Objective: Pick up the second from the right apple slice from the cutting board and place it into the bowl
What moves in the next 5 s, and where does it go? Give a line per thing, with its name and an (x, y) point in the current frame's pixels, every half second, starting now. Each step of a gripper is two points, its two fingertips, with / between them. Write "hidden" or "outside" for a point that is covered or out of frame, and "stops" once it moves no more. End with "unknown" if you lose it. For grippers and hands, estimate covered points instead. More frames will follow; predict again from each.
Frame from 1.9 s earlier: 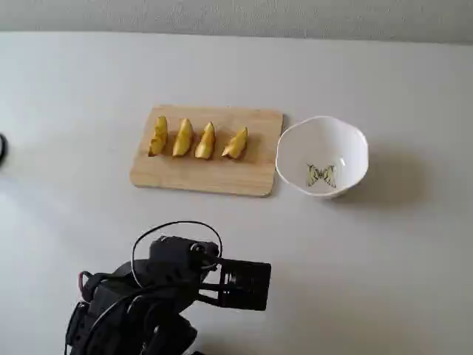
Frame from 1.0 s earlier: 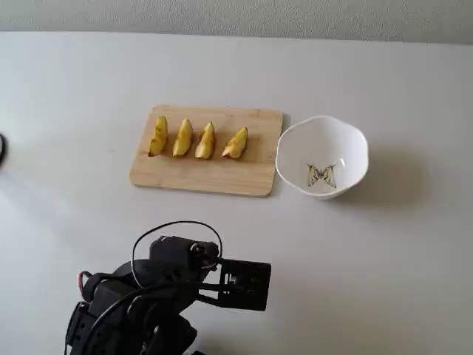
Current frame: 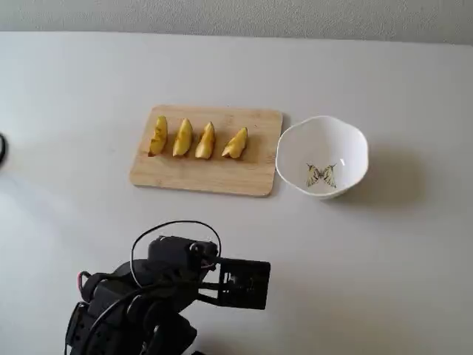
apple slice: (206, 141) (206, 141) (206, 141) (206, 141) (207, 142) (207, 142) (207, 142) (207, 141) (206, 142) (205, 142) (256, 127)
black gripper: (209, 249)/(214, 251) (206, 232)/(212, 234) (202, 214)/(210, 217) (208, 167)/(219, 170) (205, 145)/(221, 149) (199, 144)/(220, 148) (199, 146)/(220, 150) (198, 149)/(220, 153) (197, 149)/(218, 153) (197, 148)/(215, 151) (247, 134)/(258, 140)

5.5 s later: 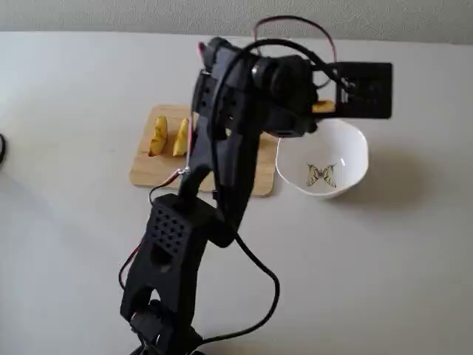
apple slice: (319, 108) (328, 143) (330, 170) (330, 176) stops
black gripper: (309, 117)/(313, 126) (300, 113)/(304, 123) (280, 95)/(286, 102) (150, 113)/(156, 117) (159, 165)/(165, 167) (199, 220)/(204, 222) (202, 230)/(207, 232) (204, 236)/(208, 237) stops

